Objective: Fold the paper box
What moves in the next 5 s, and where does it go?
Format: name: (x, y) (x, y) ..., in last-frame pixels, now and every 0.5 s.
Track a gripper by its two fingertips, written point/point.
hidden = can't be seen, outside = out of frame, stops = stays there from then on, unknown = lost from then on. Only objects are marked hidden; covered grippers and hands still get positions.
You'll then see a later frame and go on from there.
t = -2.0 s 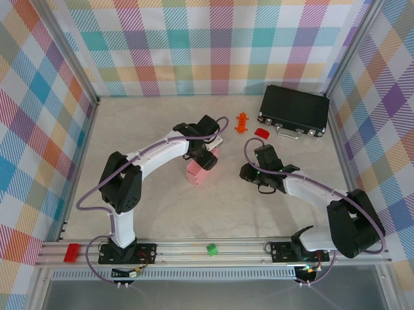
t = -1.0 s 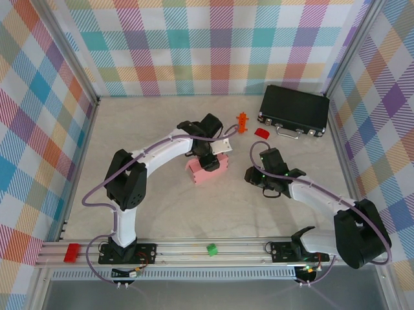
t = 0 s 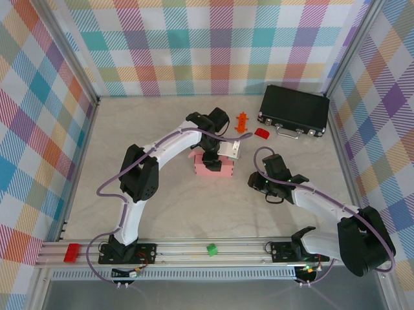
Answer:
robot's left gripper: (222, 155)/(219, 169) (222, 148)/(219, 168) (197, 122)/(209, 139) (172, 146)/(190, 147) (183, 147)/(196, 145) (186, 151)/(199, 148) (189, 151)/(199, 149) (190, 153)/(199, 151) stops
robot's right gripper: (252, 181)/(258, 184) (251, 177)/(260, 180) (249, 157)/(261, 157) (240, 153)/(250, 153) (236, 154)/(246, 155) (234, 154)/(243, 155) (231, 154)/(240, 155) (230, 155)/(239, 156) (231, 155)/(240, 156) (229, 156)/(238, 157) (227, 156)/(236, 157)

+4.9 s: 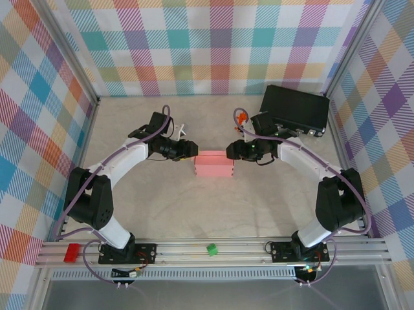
robot's left gripper: (192, 156)/(198, 154) (193, 156)/(198, 155) (193, 158)/(197, 157) (193, 158)/(196, 157) (193, 158)/(195, 158) (191, 161)/(195, 160) (192, 161)/(195, 161) stops

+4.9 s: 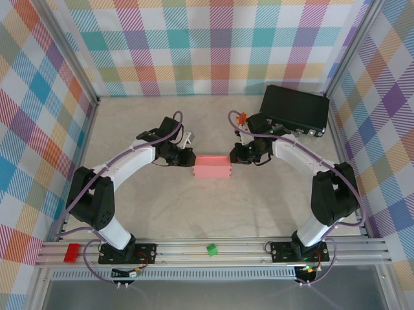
robot's left gripper: (192, 163)/(194, 163) (189, 165)/(194, 165) (187, 151)/(197, 151) (188, 148)/(198, 147) (188, 153)/(197, 152) (188, 153)/(197, 153) (188, 154)/(197, 153) (187, 155)/(196, 155) (187, 158)/(196, 157) (188, 160)/(196, 160) (185, 169)/(194, 168)
robot's right gripper: (230, 162)/(232, 162) (231, 164)/(232, 164) (231, 164)/(232, 164) (230, 164)/(232, 164) (230, 165)/(233, 165) (227, 164)/(235, 164) (225, 157)/(234, 158) (227, 159)/(235, 160) (227, 163)/(236, 164) (227, 167)/(234, 168) (225, 176)/(232, 176)

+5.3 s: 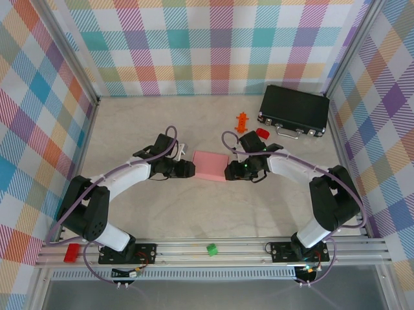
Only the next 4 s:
robot's left gripper: (185, 172)/(193, 172) (166, 161)/(178, 161) (135, 153)/(154, 152) (119, 156)/(143, 153) (122, 158)/(145, 154) (132, 155)/(154, 154) (135, 153)/(157, 153) stops
robot's right gripper: (227, 177)/(235, 177) (246, 166)/(256, 166) (276, 162)/(290, 164) (287, 163)/(302, 169) (287, 159)/(306, 166) (280, 155)/(299, 157) (275, 152)/(294, 151) (272, 149)/(292, 148) (272, 148)/(292, 148)

